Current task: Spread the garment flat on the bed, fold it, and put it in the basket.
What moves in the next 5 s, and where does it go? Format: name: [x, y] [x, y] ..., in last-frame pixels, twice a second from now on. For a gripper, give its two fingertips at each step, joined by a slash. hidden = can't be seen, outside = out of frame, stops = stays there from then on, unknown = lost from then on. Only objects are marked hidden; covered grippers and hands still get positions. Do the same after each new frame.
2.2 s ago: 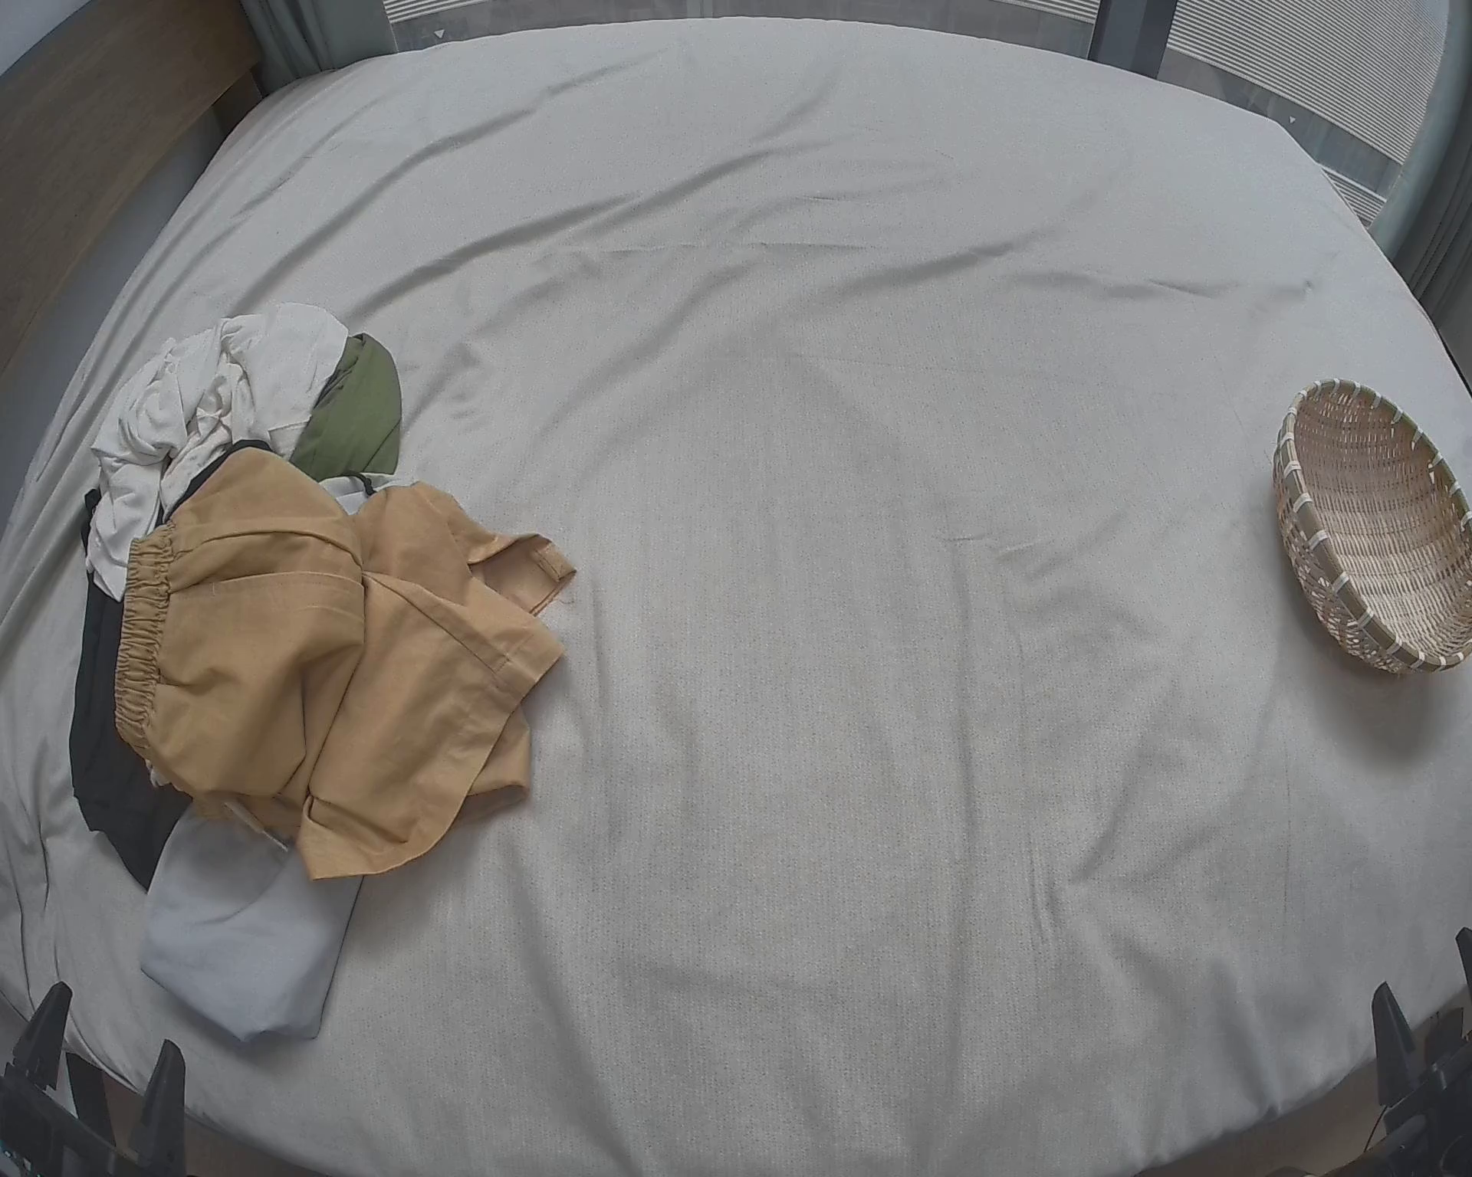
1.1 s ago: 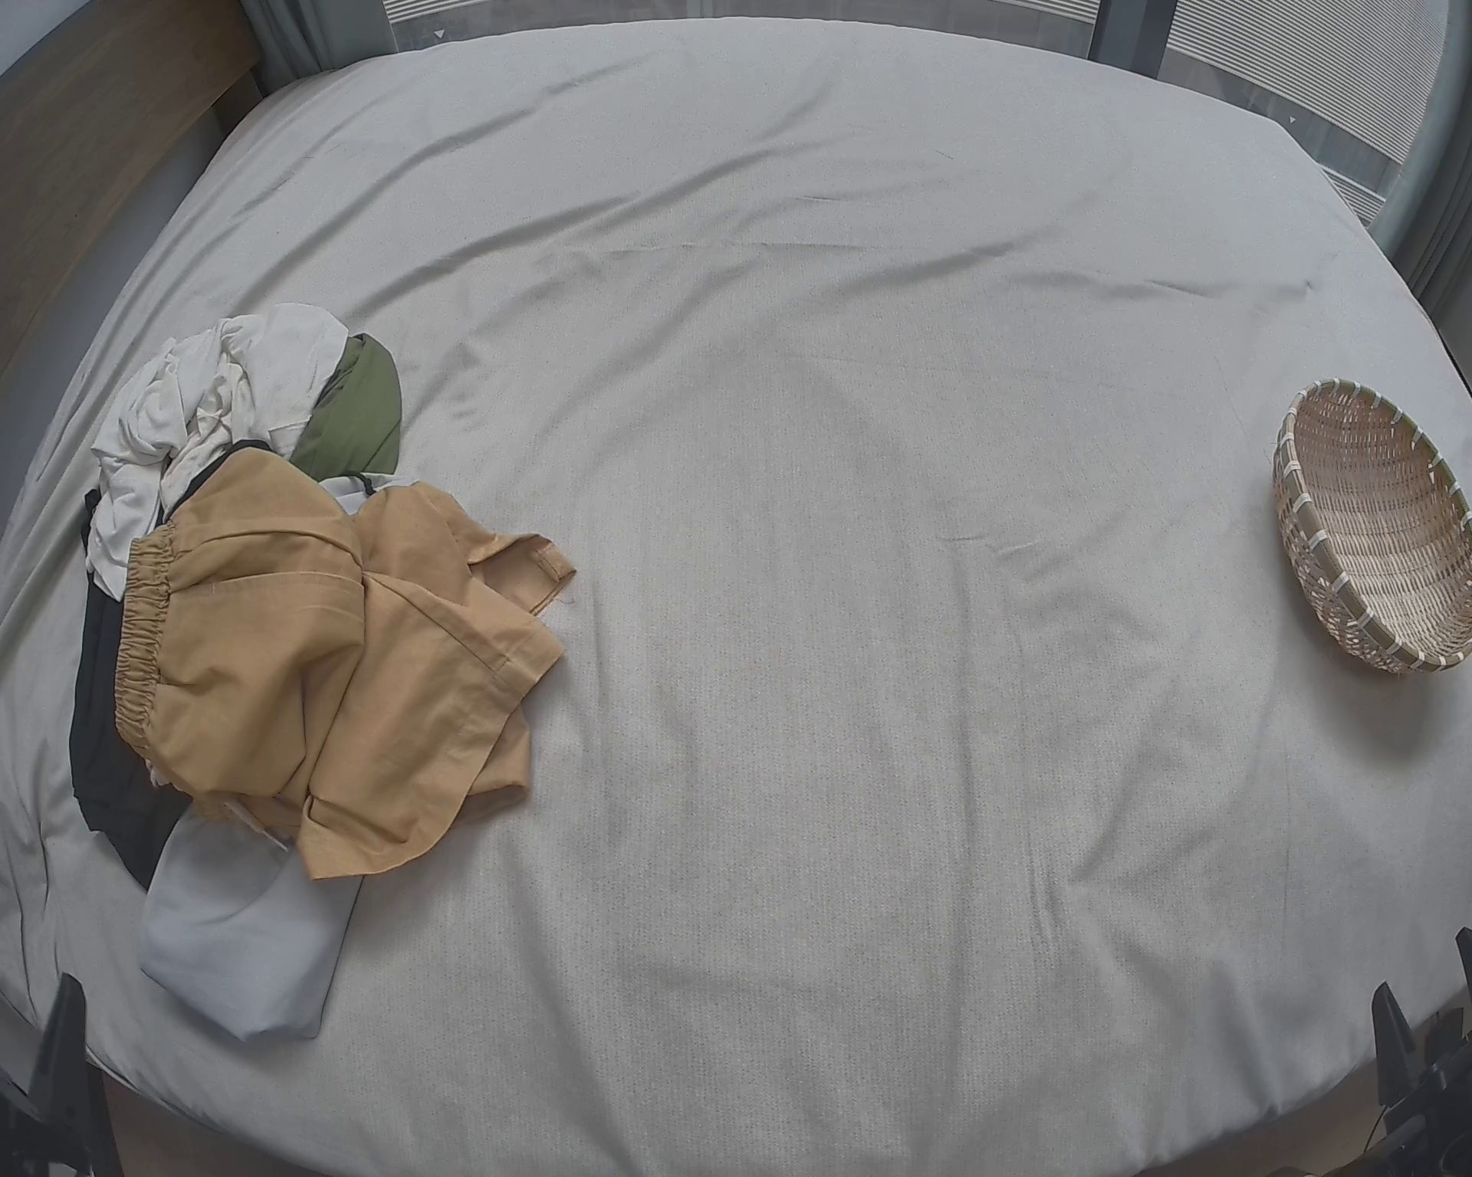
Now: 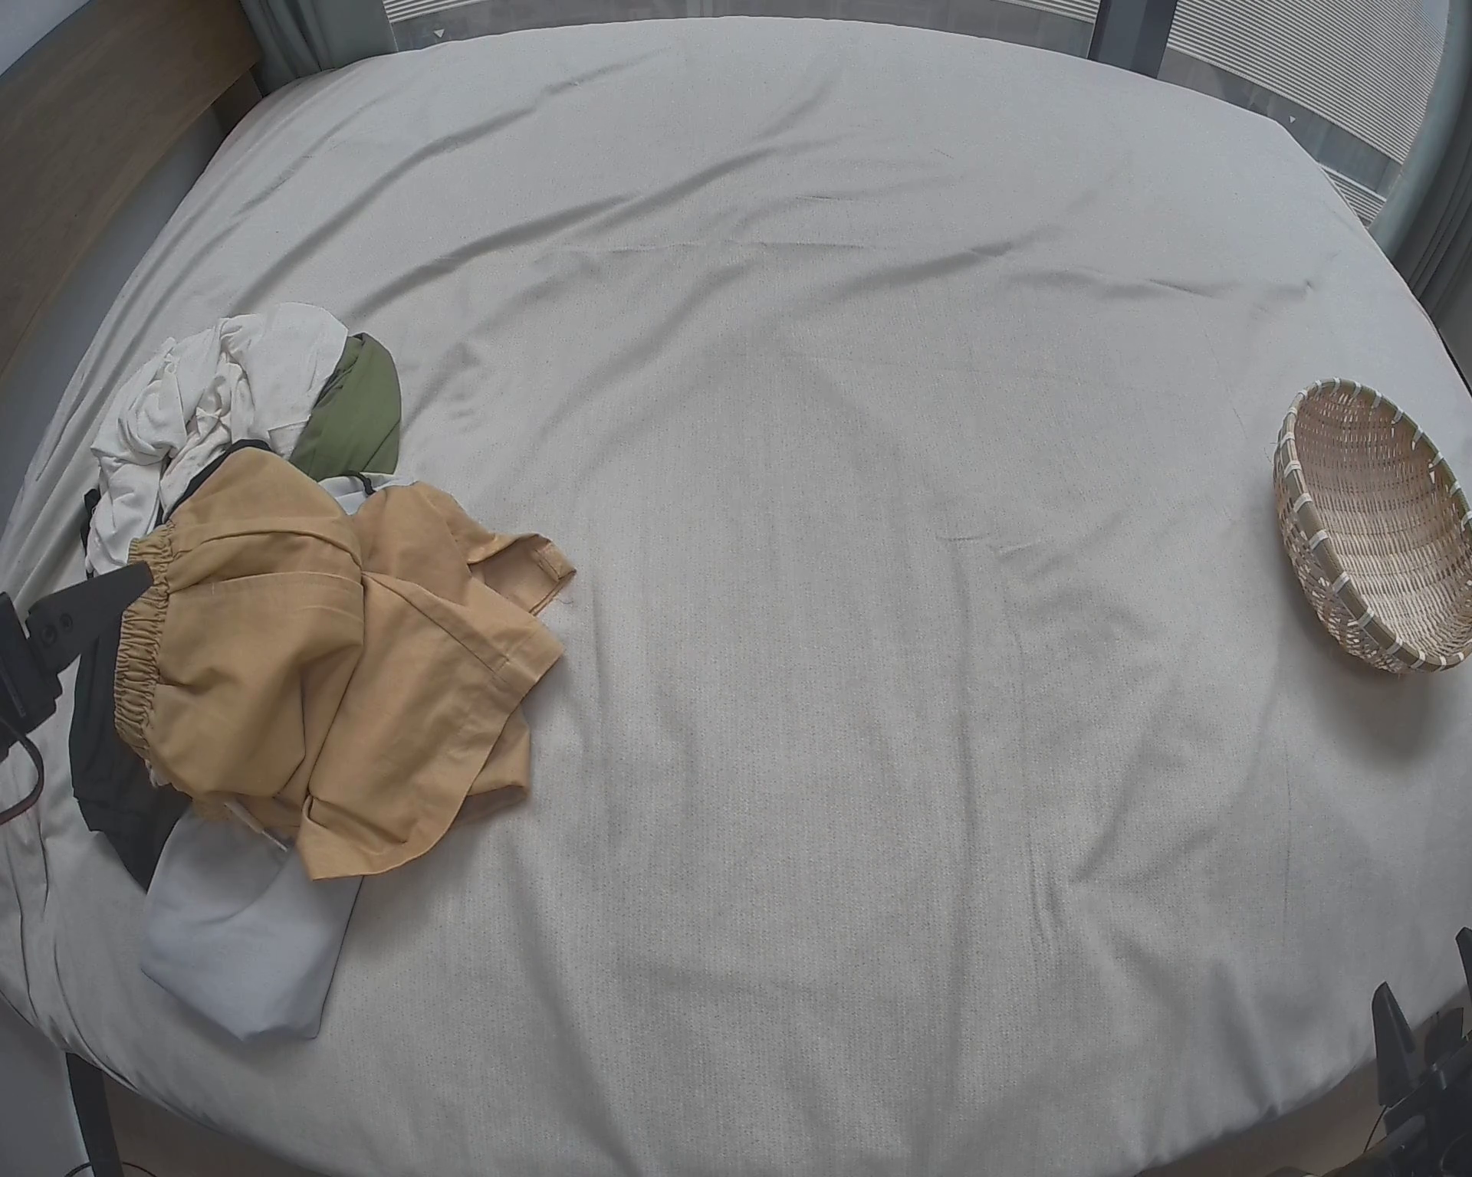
tan drawstring shorts: [336, 655] [336, 655] [336, 655] [337, 655] [342, 653] [346, 636] [415, 594] [519, 529] [656, 421] [717, 389] [701, 412]
robot's left gripper: [84, 617]/[145, 566] [124, 566]/[187, 511] [169, 565]/[235, 520] [208, 550]/[231, 536] [240, 541]/[243, 539] [273, 406]/[274, 401] [459, 349]/[464, 343] [673, 141]/[681, 131] outside outside outside

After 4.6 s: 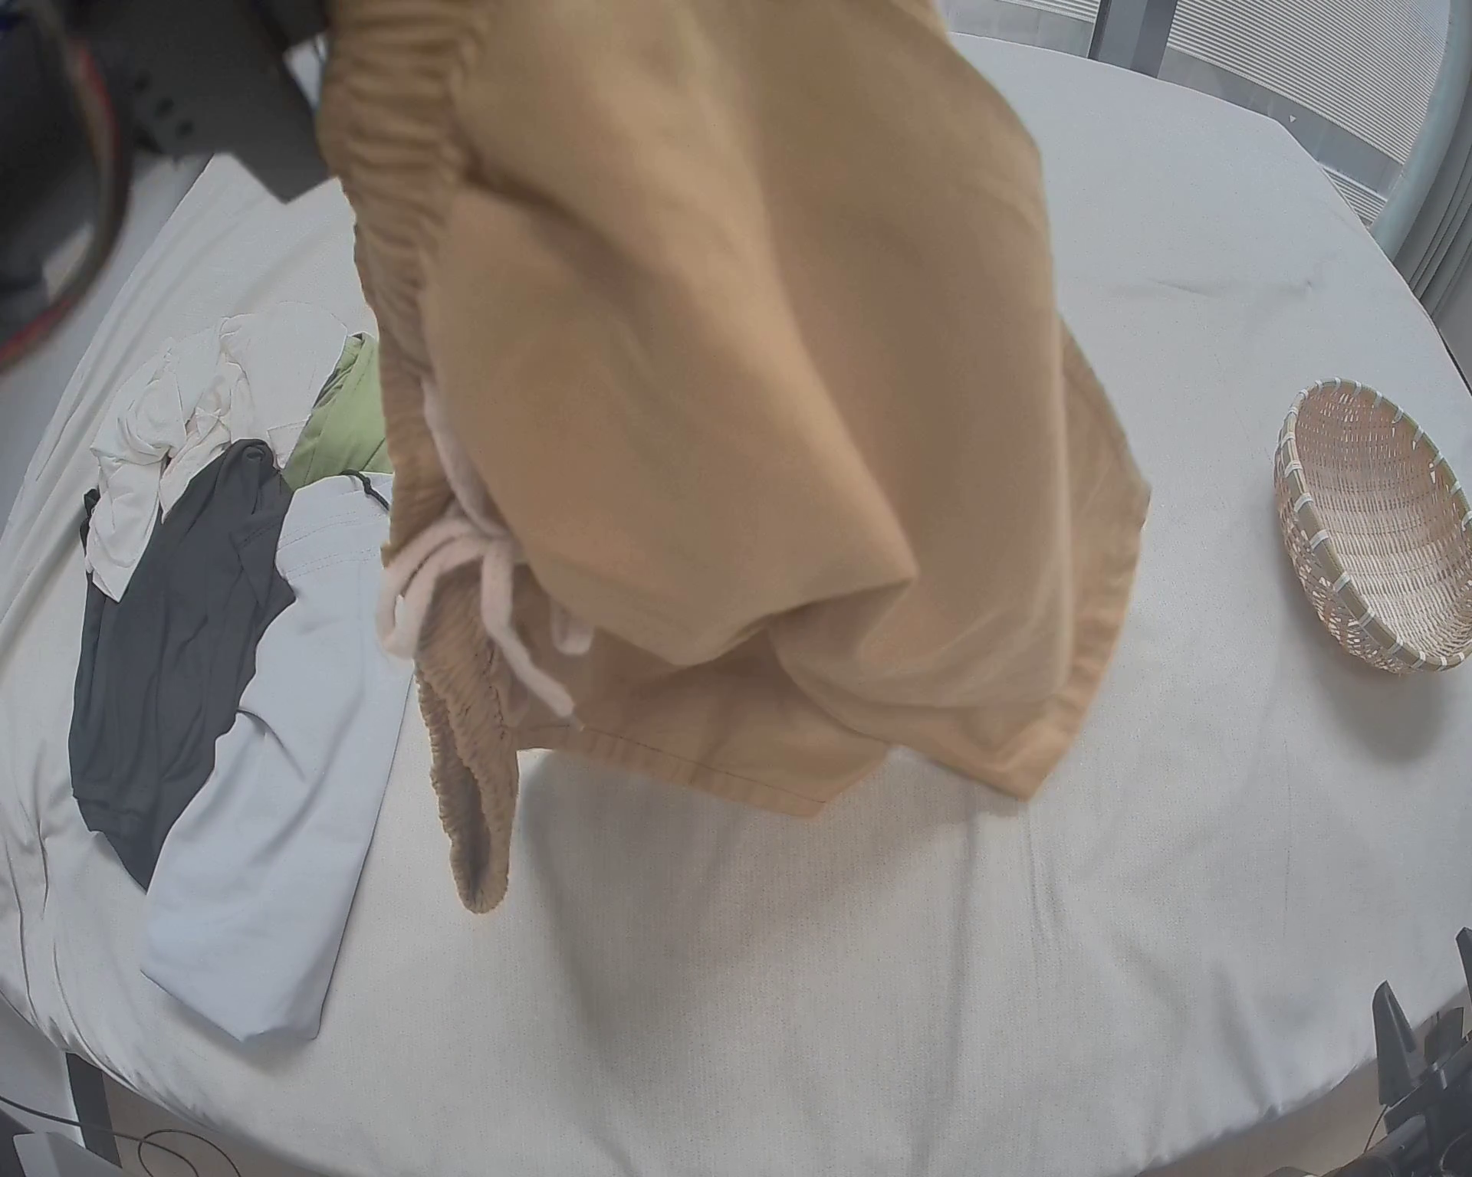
tan drawstring shorts: [727, 386] [695, 418] [685, 441] [688, 430] [689, 420] [691, 418] [693, 421] [694, 414] [695, 414] [692, 405] [731, 386]
robot's right gripper: [1392, 977]/[1467, 927] [1391, 978]/[1467, 927] [1441, 938]/outside [1461, 850]/outside [1348, 609]/[1360, 599] [1136, 589]/[1181, 608] [1029, 582]/[1093, 603] [965, 576]/[1036, 595] [961, 598]/[968, 600] [1051, 563]/[1054, 565] [1257, 448]/[1258, 451]

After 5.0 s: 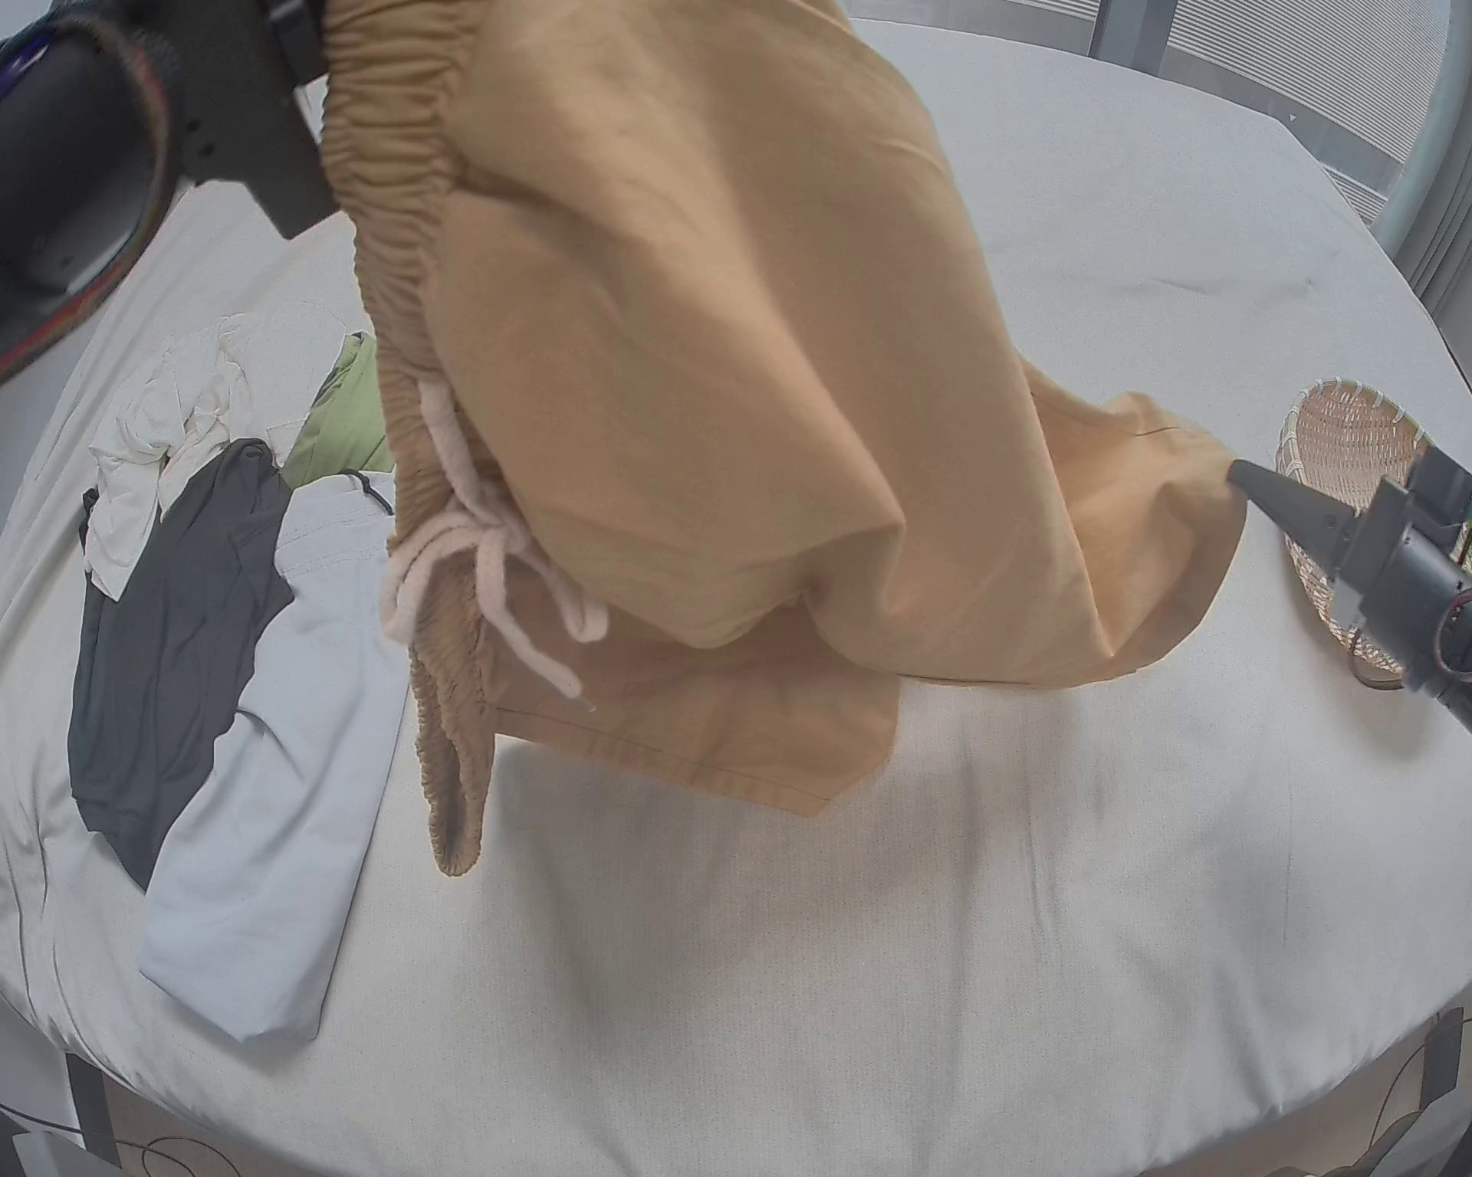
tan drawstring shorts: [731, 386] [676, 575] [688, 616] [676, 602] [674, 600] [672, 594] [690, 528] [757, 430] [775, 488] [777, 587] [780, 685]
robot's left gripper: outside [539, 295]/[542, 280] [488, 382]/[490, 370] [449, 334]/[450, 322] [438, 328]/[439, 317] [439, 321]/[440, 309] [451, 199]/[451, 185] [381, 21]/[379, 5] [443, 392]/[442, 382] [453, 479]/[453, 471] [460, 525]/[460, 517]
robot's right gripper: [1257, 448]/[1258, 451] [1267, 627]/[1269, 629] [1161, 632]/[1189, 652] [1049, 531]/[1100, 568] [998, 529]/[1039, 553] [1037, 541]/[1040, 543] [1182, 467]/[1182, 470] [1441, 275]/[1438, 281] [1440, 375]/[1437, 380] [1276, 671]/[1276, 673] [1200, 693]/[1208, 704]

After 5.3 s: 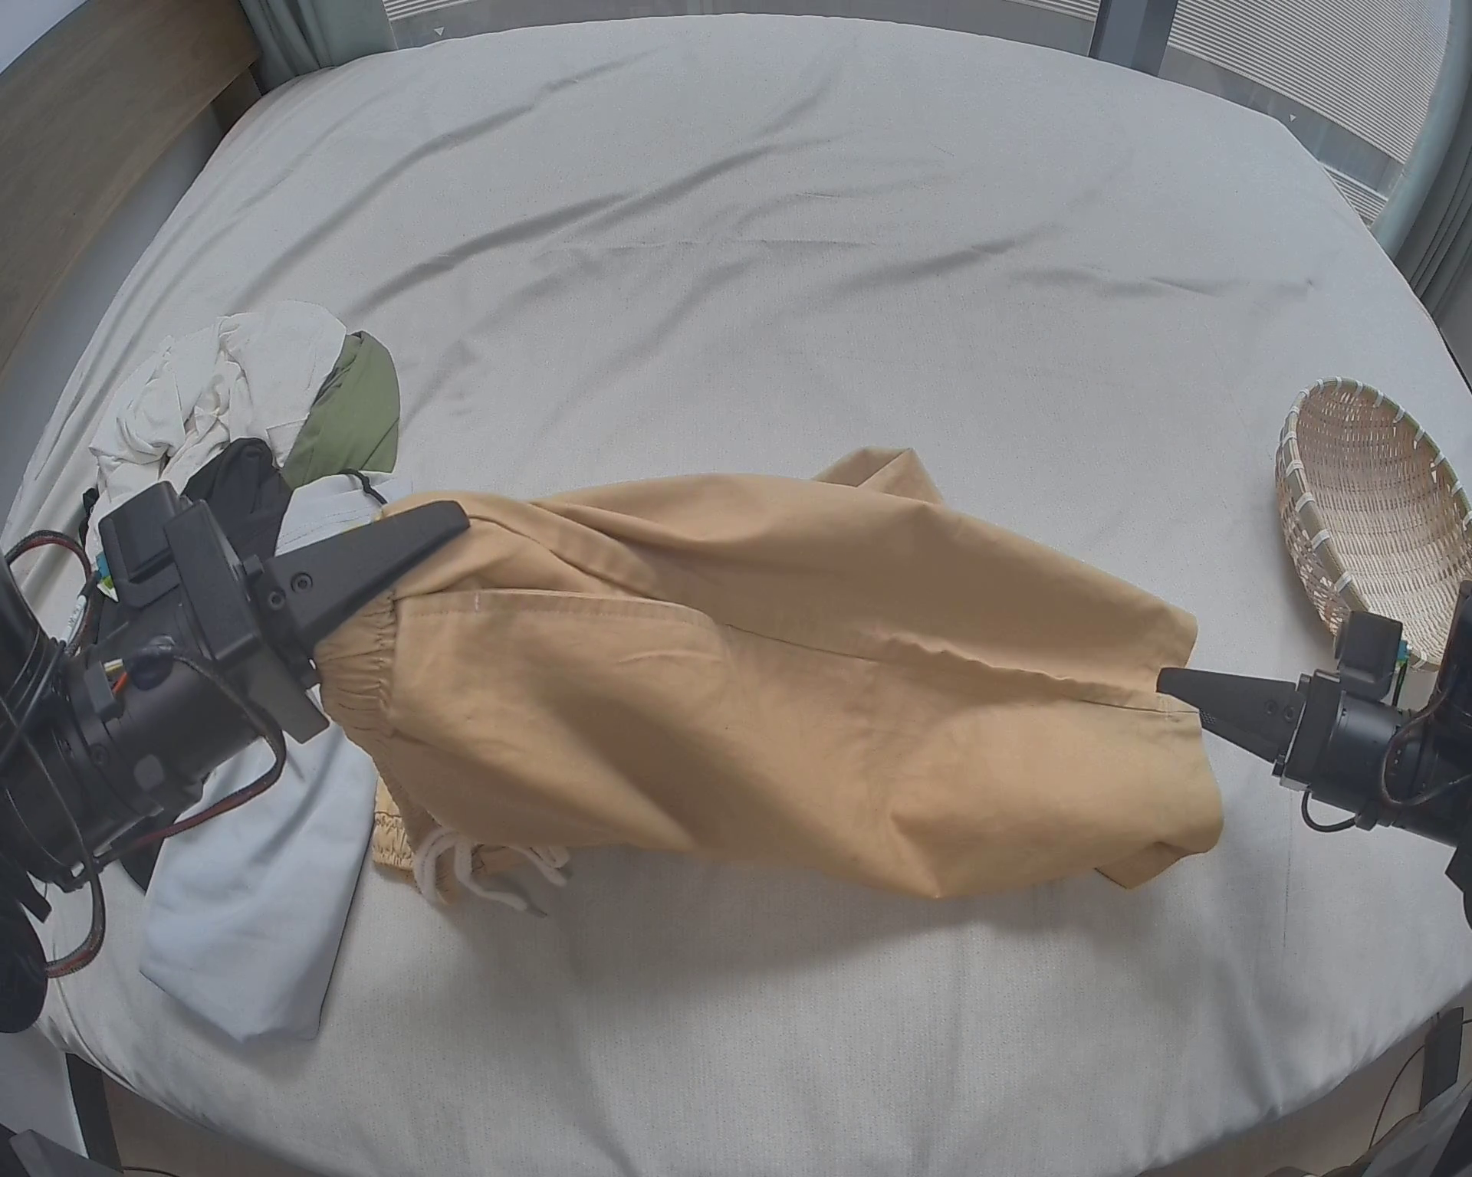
tan drawstring shorts: [768, 687] [766, 687] [766, 685] [766, 682] [765, 680] [761, 676] [758, 641] [782, 543] [786, 419] [770, 317] [770, 313]
robot's left gripper: [453, 517]/[453, 509] [453, 518]/[453, 510] [452, 507]/[451, 499] [447, 503]/[446, 496] [443, 501]/[442, 493] [441, 505]/[440, 498] [422, 440]/[419, 433] [374, 299]/[368, 289] [290, 60]/[282, 48] outside outside
robot's right gripper: [1165, 666]/[1186, 693] [1126, 673]/[1150, 707] [1094, 648]/[1111, 694] [1090, 603]/[1095, 658] [1121, 566]/[1114, 630] [1116, 599]/[1116, 604] [1166, 576]/[1165, 579] [1359, 476]/[1355, 480] outside outside outside

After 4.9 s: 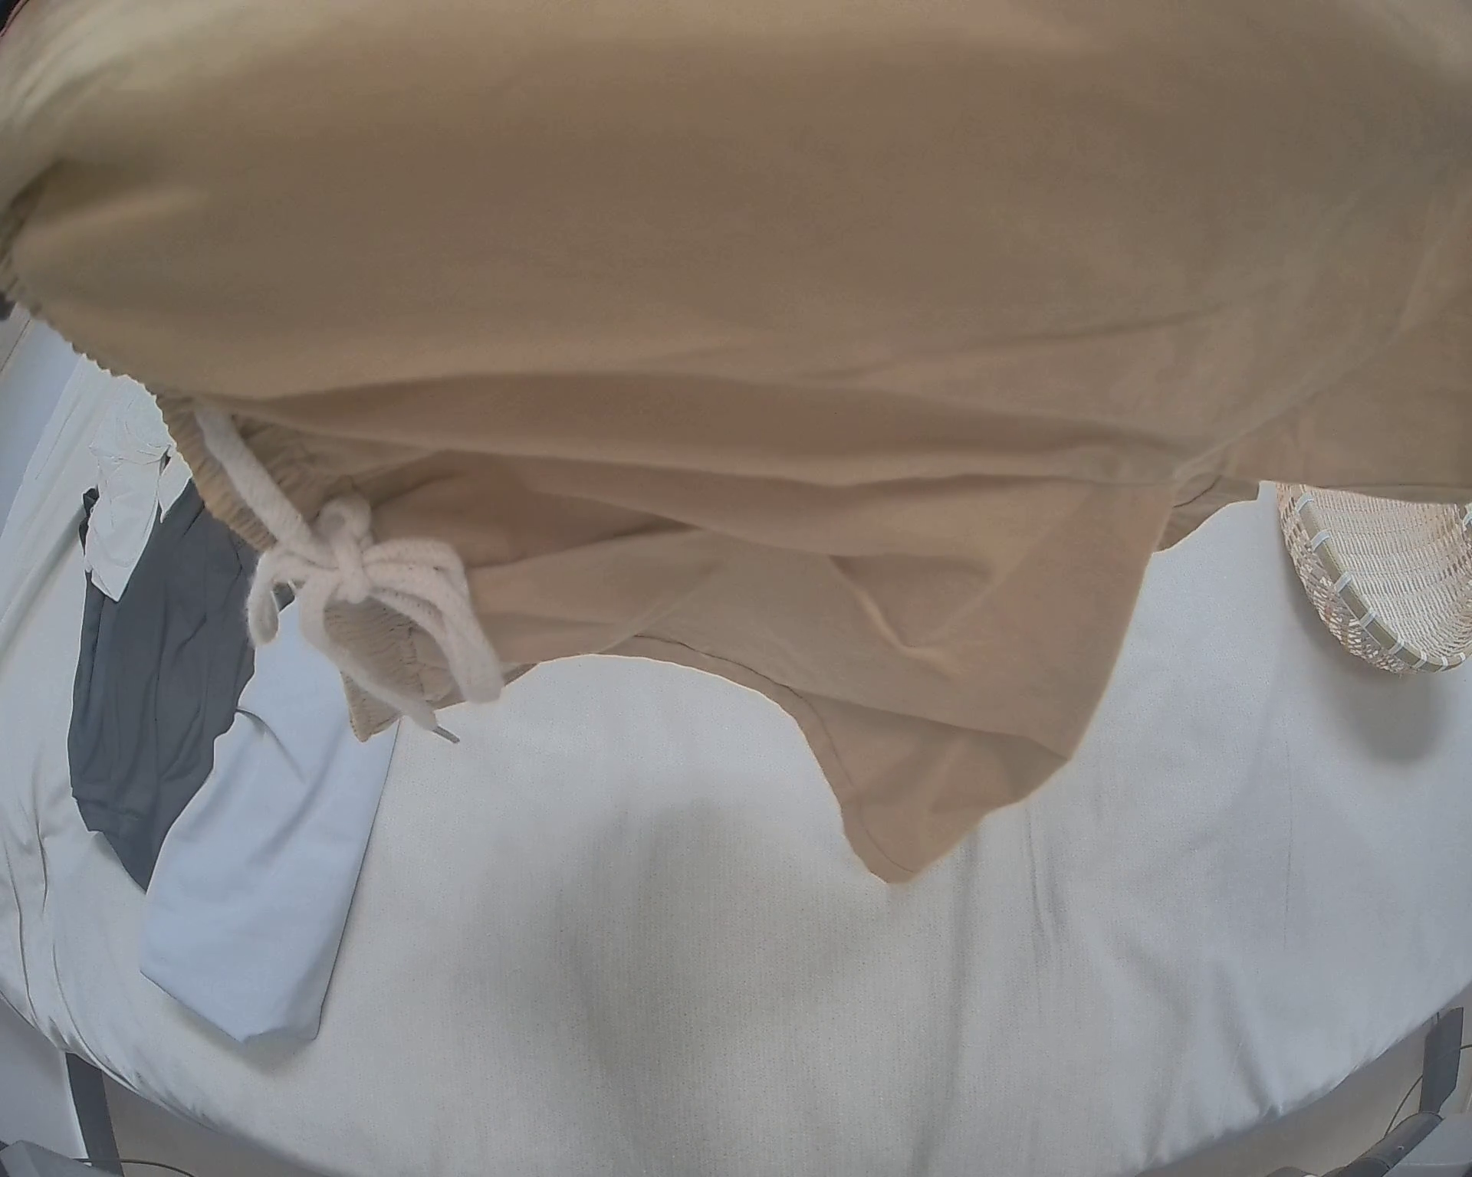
tan drawstring shorts: [770, 299] [770, 368] [775, 471] [791, 500] [805, 524] [805, 533] [777, 579] [777, 593] [777, 607] [777, 621] [777, 621]
robot's left gripper: outside [182, 26]/[173, 13] [279, 185]/[275, 173] [393, 163]/[392, 154] [459, 182]/[460, 174] [505, 177]/[506, 171] [491, 247]/[526, 151] [440, 356]/[485, 250] [372, 465]/[411, 358] [354, 579]/[357, 473] [343, 636]/[326, 540]
robot's right gripper: outside outside [1447, 208]/[1445, 213] [1346, 238]/[1345, 243] [1265, 256]/[1265, 260] [1212, 249]/[1213, 253] [1183, 217]/[1197, 290] [1174, 408]/[1189, 474] [1127, 541]/[1149, 582] [1059, 602]/[1096, 627] [1012, 616]/[1056, 633]

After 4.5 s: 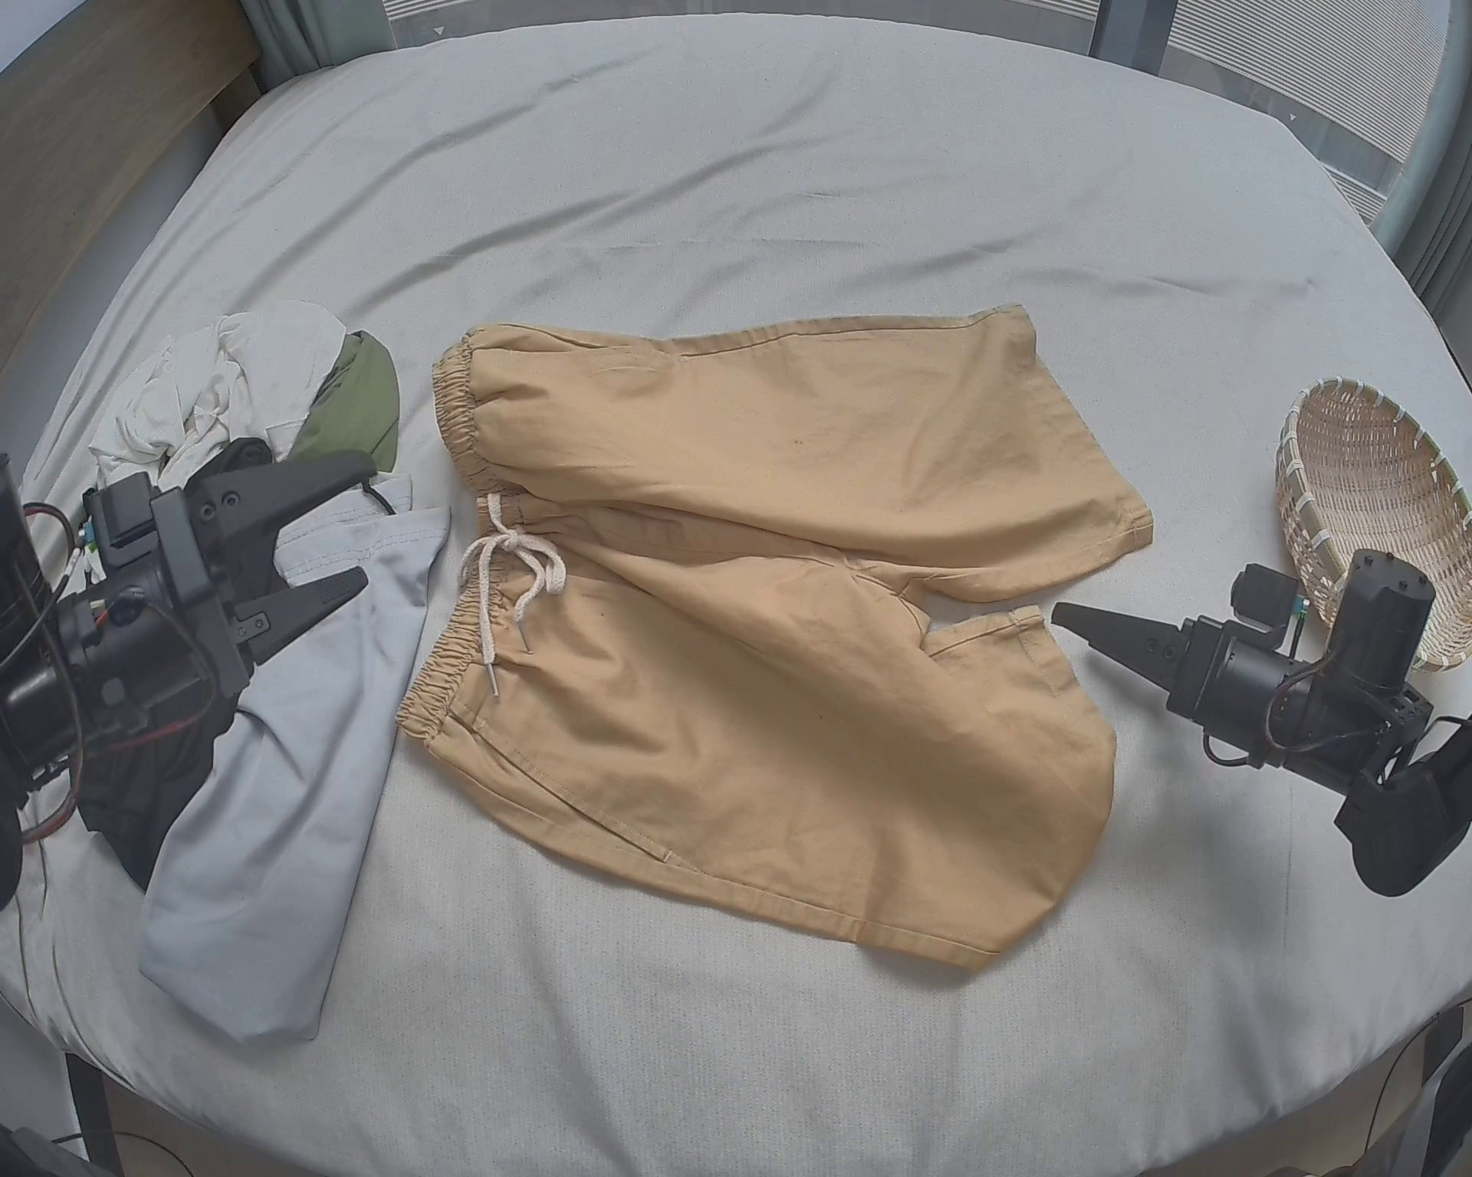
tan drawstring shorts: [777, 621] [777, 621] [777, 621] [784, 618] [791, 607] [782, 584] stops
robot's left gripper: [354, 579]/[357, 473] [343, 636]/[326, 540] [332, 642]/[305, 542] [334, 664]/[309, 569] [332, 666]/[308, 571] [333, 668]/[309, 572] [333, 671]/[311, 576] [332, 678]/[308, 590] [334, 694]/[311, 609] stops
robot's right gripper: [1059, 602]/[1096, 627] [1012, 616]/[1056, 633] [1012, 611]/[1016, 612] [1103, 540]/[1105, 541] [1176, 476]/[1178, 478] [1168, 435]/[1170, 437] [1137, 418]/[1171, 455] [1119, 504]/[1169, 552] [1078, 540]/[1128, 586] [1130, 520]/[1150, 578] [1269, 276]/[1259, 375]

